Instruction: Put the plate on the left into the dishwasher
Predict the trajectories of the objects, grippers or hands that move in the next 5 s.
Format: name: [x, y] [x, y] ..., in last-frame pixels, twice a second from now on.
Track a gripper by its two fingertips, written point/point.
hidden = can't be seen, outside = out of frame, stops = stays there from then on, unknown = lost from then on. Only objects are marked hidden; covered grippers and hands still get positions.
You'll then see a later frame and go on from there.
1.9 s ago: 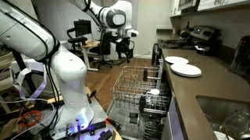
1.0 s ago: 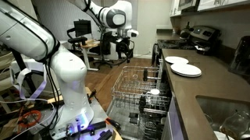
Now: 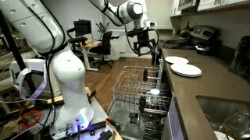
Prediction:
gripper: [152, 56]/[140, 56] [162, 49]/[151, 53] [164, 47]/[154, 52] [162, 47]/[152, 52] [166, 47]/[156, 52] [171, 47]/[162, 53] [170, 49]/[161, 54] [167, 51]/[159, 56] [168, 53]/[160, 58] stops

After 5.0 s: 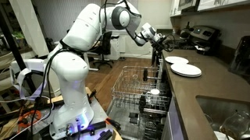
gripper: [170, 52]/[162, 58] [169, 54]/[161, 60] [169, 56]/[161, 62] [169, 57]/[162, 62] [168, 57]/[163, 62] [168, 58]/[164, 61] [169, 57]/[164, 61] [169, 57]/[164, 61] stops

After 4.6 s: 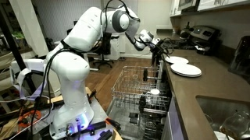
gripper: [169, 58]/[165, 62] [168, 59]/[166, 61] [168, 59]/[167, 60] [167, 58]/[166, 59] [163, 57]/[162, 58] [165, 55]/[161, 59] [167, 53]/[160, 60] [167, 54]/[162, 59] [164, 57]/[163, 58] [163, 58]/[163, 58] [162, 56]/[161, 57]

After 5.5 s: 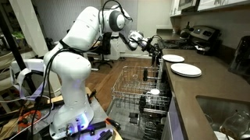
gripper: [162, 55]/[160, 57] [164, 53]/[159, 58] [164, 53]/[159, 58] [164, 53]/[159, 58] [163, 51]/[157, 59] [164, 51]/[159, 59] [165, 53]/[160, 60] [167, 53]/[163, 60] [168, 52]/[163, 60] [167, 53]/[164, 59] [167, 55]/[165, 58]

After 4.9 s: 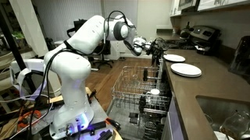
gripper: [167, 55]/[165, 58] [166, 56]/[165, 58] [166, 57]/[166, 57] [166, 57]/[166, 57] [166, 56]/[166, 56] [166, 55]/[165, 56] [165, 56]/[164, 57] [164, 56]/[164, 57] [163, 56]/[163, 56] [162, 56]/[161, 57] [161, 57]/[161, 58]

